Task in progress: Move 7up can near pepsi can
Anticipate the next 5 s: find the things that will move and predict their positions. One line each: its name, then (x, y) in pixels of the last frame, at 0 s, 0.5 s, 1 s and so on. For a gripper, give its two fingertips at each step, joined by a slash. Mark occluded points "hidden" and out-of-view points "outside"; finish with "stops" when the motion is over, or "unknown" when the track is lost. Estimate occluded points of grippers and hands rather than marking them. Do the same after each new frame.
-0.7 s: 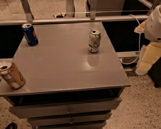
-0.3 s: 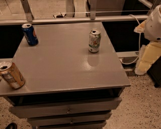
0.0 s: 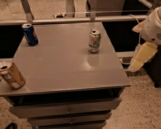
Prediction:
white and green 7up can: (95, 41) (95, 41) (95, 41) (95, 41) (95, 41) (95, 38) (96, 34) (93, 31) (81, 28) (66, 25) (53, 29)
robot gripper: (131, 70)/(133, 29) (115, 58)/(124, 27) (104, 51)/(114, 28) (96, 46)/(103, 30) (87, 42)/(93, 32) (88, 38)/(94, 29) (89, 34)/(94, 26) (87, 31)/(92, 24) (75, 27)/(80, 21) (60, 25)/(65, 18) (47, 28)/(52, 22)

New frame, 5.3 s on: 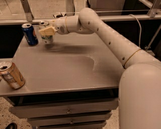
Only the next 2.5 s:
white and green 7up can: (46, 32) (42, 34) (43, 33) stops
robot gripper: (39, 32)/(45, 25) (36, 34)/(40, 27) (36, 32)/(41, 26) (38, 34)/(43, 24) (40, 35)/(45, 23) (41, 36)/(47, 22)

